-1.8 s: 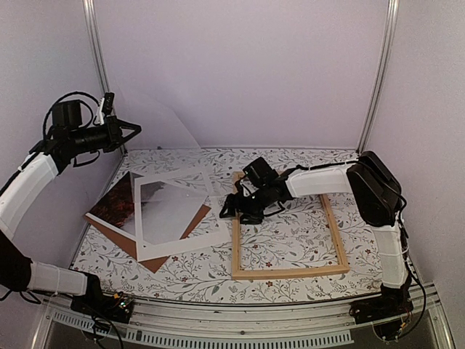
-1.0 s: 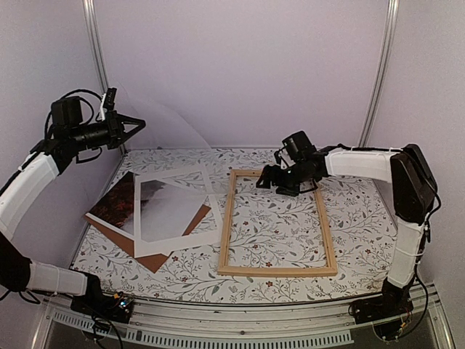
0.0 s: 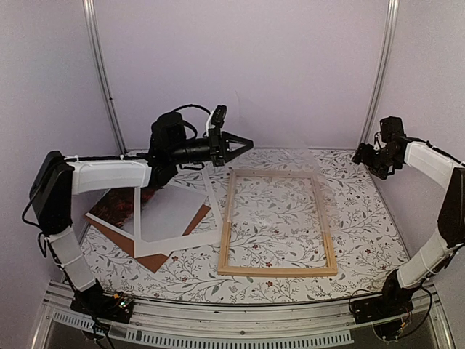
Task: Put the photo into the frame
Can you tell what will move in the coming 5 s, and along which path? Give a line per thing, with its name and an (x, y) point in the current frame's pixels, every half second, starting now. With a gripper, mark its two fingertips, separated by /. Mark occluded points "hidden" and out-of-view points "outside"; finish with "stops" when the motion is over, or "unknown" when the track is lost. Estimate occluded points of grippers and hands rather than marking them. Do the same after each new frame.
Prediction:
clear plastic sheet: (280, 174) (278, 192) (277, 210) (276, 217) stops
robot's left gripper: (252, 144)/(252, 144) (257, 190)/(257, 190) (253, 204)/(253, 204) (248, 208)/(248, 208) (249, 205)/(249, 205) (250, 203)/(250, 203) (249, 203)/(249, 203) stops
robot's right gripper: (353, 160)/(371, 171) (352, 163)/(370, 174) (349, 170)/(367, 180) (345, 176)/(362, 186) (343, 179)/(360, 188) (342, 180)/(359, 189) stops

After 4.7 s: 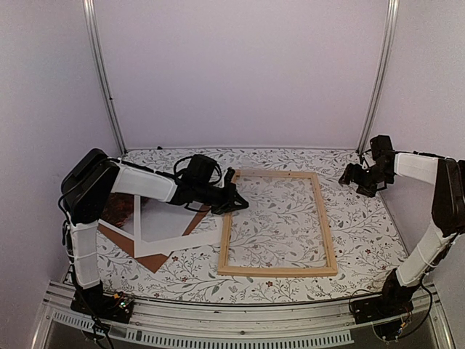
robot's left gripper: (247, 205)/(247, 205) (246, 205)/(246, 205) (246, 206)/(246, 206) (245, 206)/(245, 206) (246, 205)/(246, 205) (246, 206)/(246, 206) (245, 208)/(249, 206) (245, 209)/(250, 206) (244, 210)/(251, 207) (238, 212)/(247, 208) (228, 207)/(239, 205)
robot's right gripper: (340, 181)/(357, 191) (339, 182)/(356, 191) (339, 182)/(356, 191) (339, 182)/(356, 191) (339, 182)/(356, 191) (334, 183)/(351, 192) (319, 185)/(337, 192) (284, 196)/(302, 200) (269, 209)/(286, 213) stops

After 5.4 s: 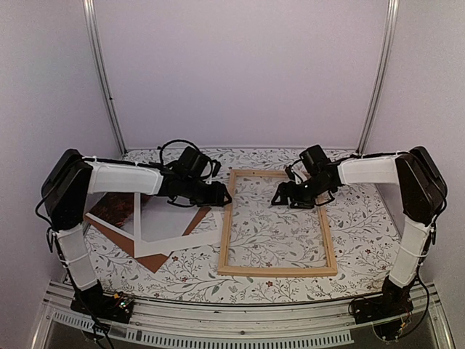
clear plastic sheet: (275, 220) (275, 220) (275, 220) (275, 220) (275, 220) (275, 220) (284, 218) (299, 216) (302, 216) (302, 216) (305, 215)
wooden picture frame: (275, 220) (275, 220) (275, 220) (275, 220) (275, 220) (275, 220) (284, 219) (299, 217) (302, 217) (302, 217) (305, 216)
white mat border: (176, 209) (176, 209) (176, 209) (176, 209) (176, 209) (176, 209) (182, 210) (193, 212) stops
robot's left gripper: (218, 201)/(230, 200) (210, 198)/(232, 200) (203, 198)/(227, 201) (156, 192)/(181, 191) (142, 198)/(166, 193) (141, 199)/(164, 194) (138, 201)/(162, 196) (136, 208)/(159, 203) (142, 217)/(157, 214) (148, 217)/(163, 216) (148, 220)/(156, 220)
robot's right gripper: (273, 203)/(291, 206) (298, 180)/(319, 184) (309, 193)/(330, 197) (267, 197)/(290, 195) (206, 212)/(228, 204) (198, 225)/(218, 219) (205, 224)/(227, 218) (222, 223)/(245, 216) (223, 221)/(246, 213) (223, 221)/(245, 213) (227, 220)/(250, 212)

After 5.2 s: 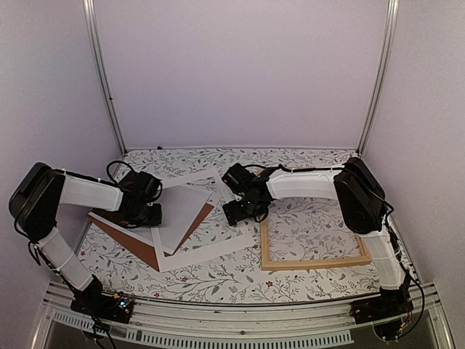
white mat border: (195, 215) (196, 216) (197, 216) (198, 213) (198, 201) (200, 179) (198, 166) (197, 163) (200, 158) (202, 154) (205, 154)
robot's left gripper: (148, 220)/(156, 219) (150, 218)/(156, 218) (156, 209)/(158, 209) (158, 202)/(158, 202) (156, 185)/(156, 185) (157, 162)/(157, 162) (158, 155)/(158, 155) (157, 152)/(157, 152) (158, 146)/(158, 146) (156, 139)/(156, 139) (156, 140)/(156, 140)
robot's right gripper: (231, 218)/(254, 211) (230, 219)/(252, 212) (230, 219)/(252, 213) (229, 219)/(252, 213) (230, 203)/(254, 198) (242, 192)/(262, 192) (243, 186)/(258, 186) (240, 176)/(252, 176) (241, 171)/(252, 172) (240, 169)/(246, 171) (247, 169)/(247, 171)

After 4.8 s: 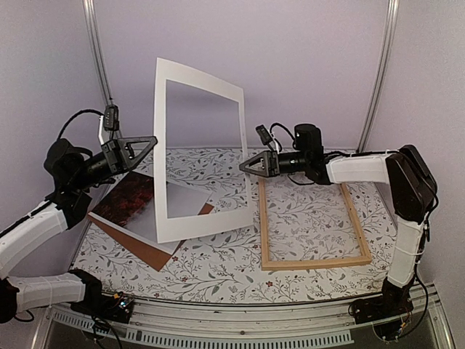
white mat border: (203, 153) (207, 155) (212, 160) (211, 167) (213, 169) (222, 176) (256, 187) (289, 198) (295, 203) (304, 205) (309, 205)
robot's left gripper: (156, 139)/(156, 139) (156, 143)/(156, 143) (158, 150)/(158, 150) (158, 155)/(158, 155) (158, 158)/(158, 158) (166, 168)/(166, 168) (192, 193)/(199, 189) (188, 191)/(200, 187) (191, 192)/(203, 190) (193, 191)/(206, 189) (196, 192)/(208, 191)
robot's right gripper: (242, 167)/(244, 169) (250, 167)/(250, 169) (253, 168)/(253, 170) (256, 169)/(256, 170) (259, 167)/(259, 168) (264, 177)/(264, 177) (300, 173)/(300, 173) (323, 191)/(323, 191) (331, 195)/(331, 195) (344, 201)/(344, 201) (346, 199)/(347, 199)

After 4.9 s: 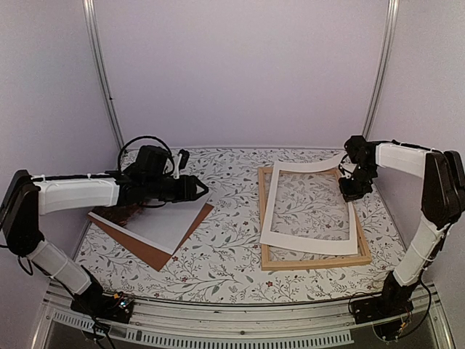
white mat border: (310, 206) (308, 203) (304, 186) (294, 159) (291, 155) (283, 153) (282, 155) (279, 173) (276, 190) (275, 205) (282, 208)
robot's left gripper: (196, 192)/(208, 190) (200, 192)/(212, 190) (215, 190)/(227, 190) (227, 179)/(240, 182) (229, 173)/(239, 177) (239, 164)/(243, 167) (236, 162)/(236, 164) (231, 163)/(231, 163) (230, 163)/(230, 163) (244, 190)/(244, 190) (249, 194)/(249, 194)
robot's right gripper: (347, 200)/(348, 200) (339, 192)/(339, 192) (338, 173)/(338, 173) (330, 154)/(330, 154) (325, 152)/(325, 152) (325, 151)/(325, 151) (325, 151)/(325, 151) (322, 156)/(322, 156) (321, 165)/(325, 166) (333, 172)/(356, 174) (333, 175)/(356, 178)

